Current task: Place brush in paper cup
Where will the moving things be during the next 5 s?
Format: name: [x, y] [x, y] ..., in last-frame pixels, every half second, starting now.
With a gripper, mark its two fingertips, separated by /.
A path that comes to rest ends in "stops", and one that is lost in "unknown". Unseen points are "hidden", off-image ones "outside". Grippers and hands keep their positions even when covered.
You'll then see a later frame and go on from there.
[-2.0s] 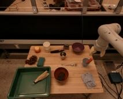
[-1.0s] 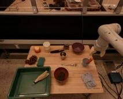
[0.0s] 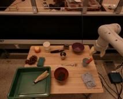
robot's right gripper: [100, 56]/[89, 55] [100, 56]/[89, 55] [99, 55]/[88, 54] [85, 47]/[75, 45] [78, 44]/[69, 42] [78, 44]/[69, 41] [71, 45]/[63, 42] [66, 47]/[61, 45] [68, 49]/[58, 44] [66, 49]/[57, 43] [66, 50]/[57, 44]

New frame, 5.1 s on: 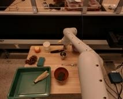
robot's right gripper: [66, 50]/[57, 44] [67, 50]/[58, 45] [66, 50]/[57, 45] [66, 50]/[57, 45] [66, 50]/[57, 45] [66, 51]/[57, 47] [66, 51]/[57, 47] [66, 51]/[57, 47] [66, 51]/[57, 47] [66, 52]/[57, 48] [66, 52]/[57, 48]

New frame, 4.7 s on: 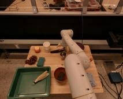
black-handled dish brush: [60, 50] [60, 50] [60, 50] [60, 50] [60, 50] [60, 52] [60, 49] [60, 46] [59, 45] [58, 46] [56, 47]
robot's right gripper: [66, 52]/[57, 48] [66, 52]/[57, 48] [66, 52]/[57, 48] [67, 52]/[57, 49] [65, 53]/[59, 51] [62, 52]/[61, 51] [62, 50]/[61, 50] [62, 45]/[62, 45] [62, 44]/[61, 44] [60, 45]/[60, 44] [58, 47]/[57, 46]

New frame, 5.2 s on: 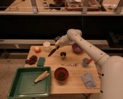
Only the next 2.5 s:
black-handled dish brush: [55, 47] [53, 45] [50, 45] [49, 45] [48, 45] [47, 45]
robot's right gripper: [57, 46]/[56, 46] [54, 45]/[54, 44] [52, 44]/[51, 44] [50, 44]/[49, 44] [49, 44]/[48, 44] [48, 44]/[48, 44]

